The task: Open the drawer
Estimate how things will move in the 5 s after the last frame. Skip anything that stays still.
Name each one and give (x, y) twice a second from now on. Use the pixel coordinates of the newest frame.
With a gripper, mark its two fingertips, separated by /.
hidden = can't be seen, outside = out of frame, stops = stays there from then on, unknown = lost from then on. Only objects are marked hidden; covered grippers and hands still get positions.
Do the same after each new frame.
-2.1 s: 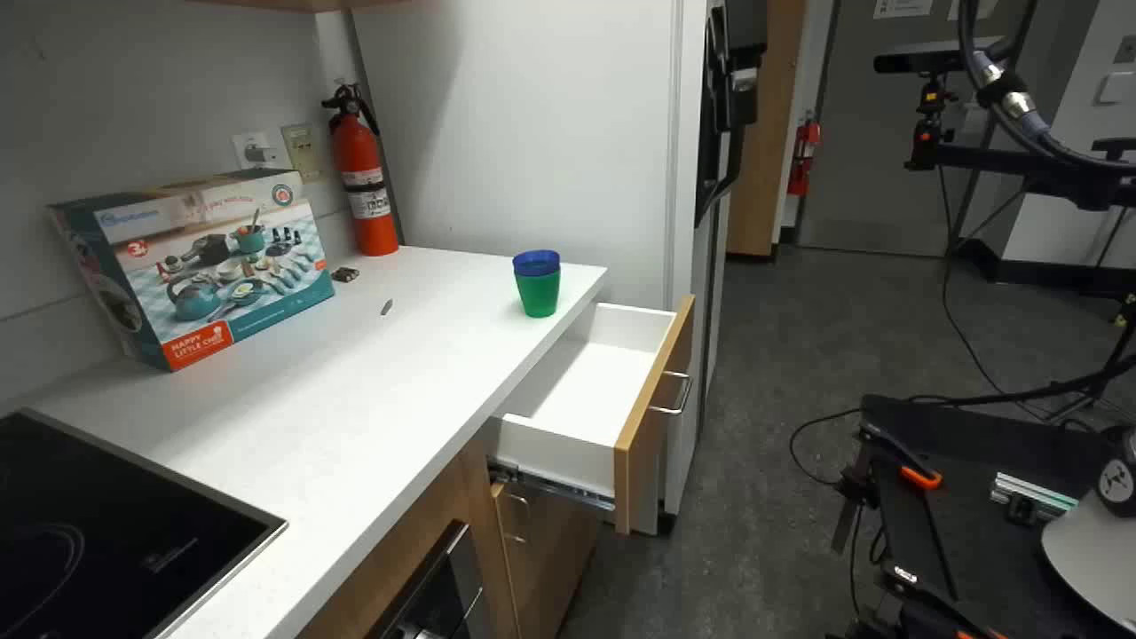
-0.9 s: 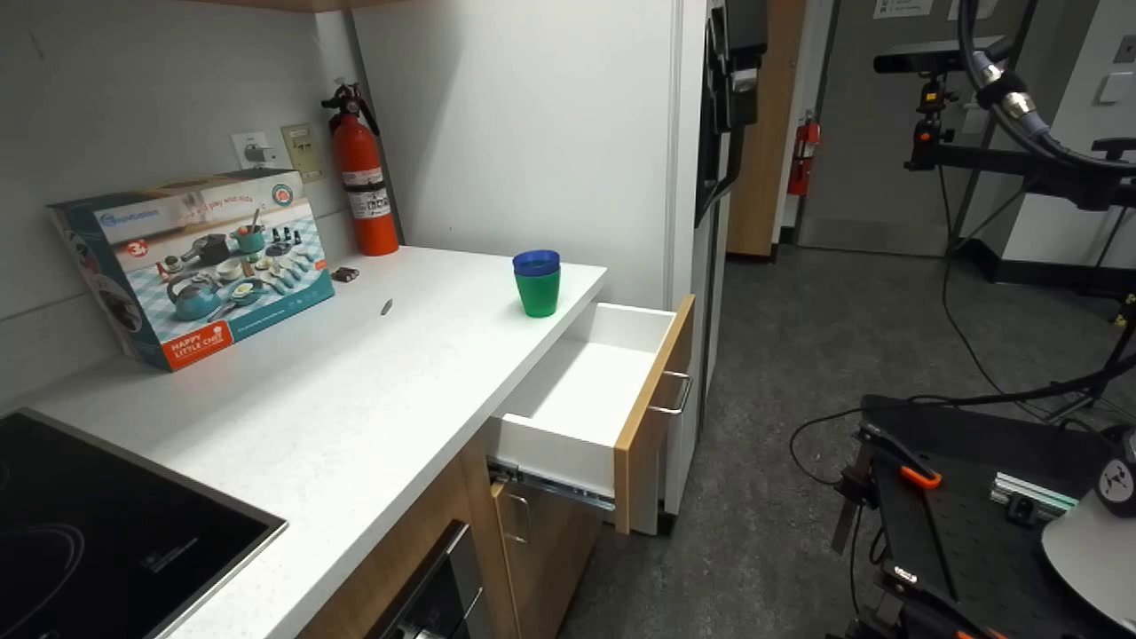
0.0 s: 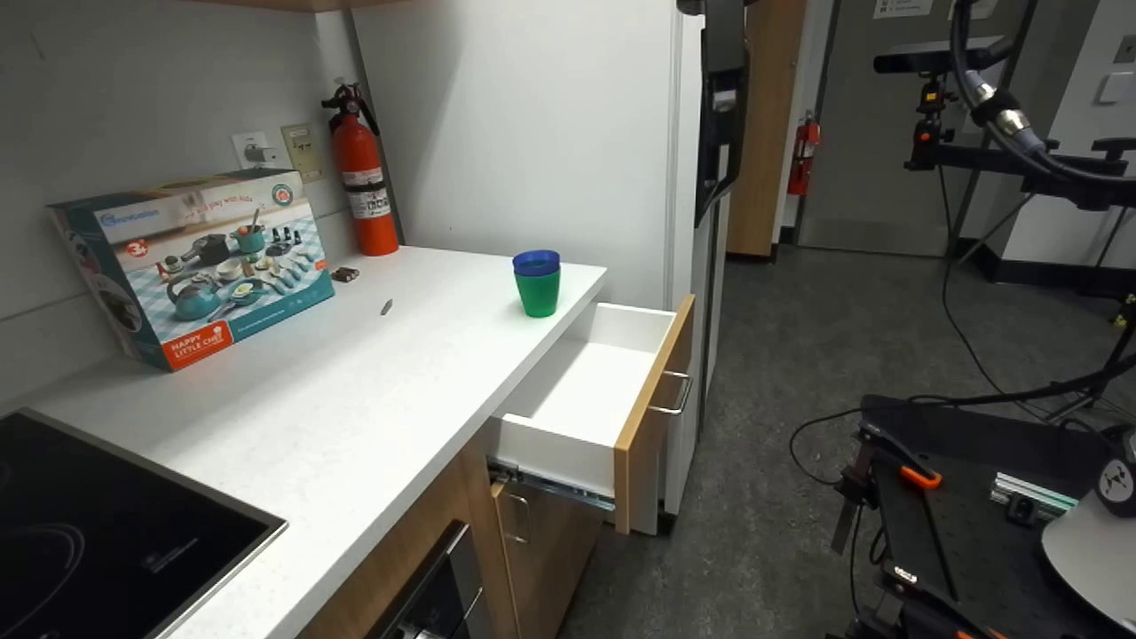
gripper: (722, 142)/(725, 143) (687, 191)/(657, 200) (681, 259)/(637, 272) (676, 278)/(631, 292) (674, 287)/(628, 300) (664, 343)/(615, 354) (665, 372)/(613, 382) (676, 382)/(624, 394) (667, 391)/(638, 397) (670, 392)/(645, 397) (696, 395)/(652, 411)

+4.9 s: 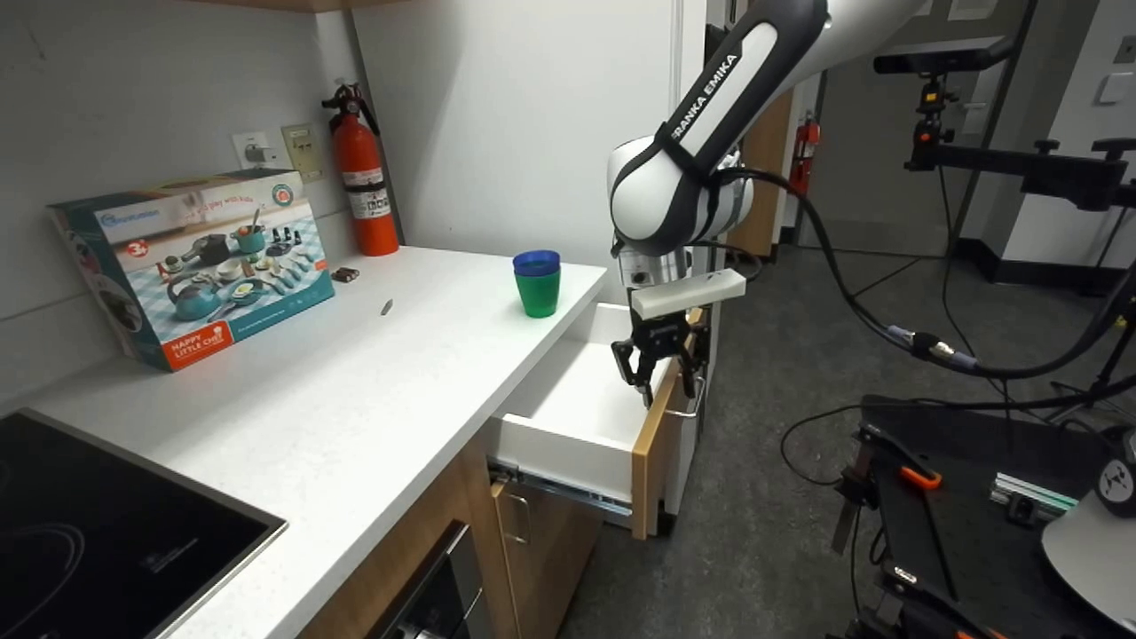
white drawer with wooden front: (579, 405) (580, 405) (580, 405) (580, 405) (580, 405) (581, 405) (585, 407) (602, 412) (607, 414) (612, 415) (619, 417)
gripper: (688, 394)/(651, 405) (700, 391)/(648, 410) (691, 372)/(638, 388) (675, 349)/(621, 362) (655, 364)/(609, 371) (643, 382)/(628, 384) (655, 397)/(654, 397) (680, 412)/(679, 412) (686, 413)/(686, 414) (694, 415)/(693, 415) (704, 419)/(704, 419)

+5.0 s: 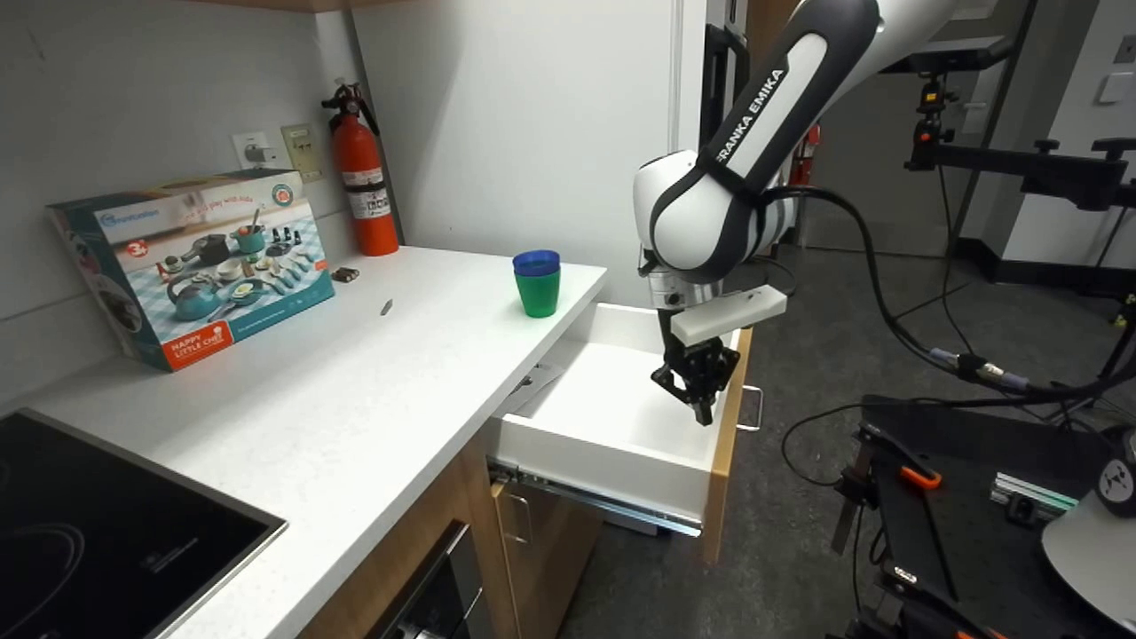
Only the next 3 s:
gripper: (704, 419)/(704, 419) (708, 423)/(708, 423) (726, 434)/(726, 434) (736, 437)/(736, 438) (719, 418)/(719, 418) (678, 386)/(678, 386) (637, 350)/(637, 351)

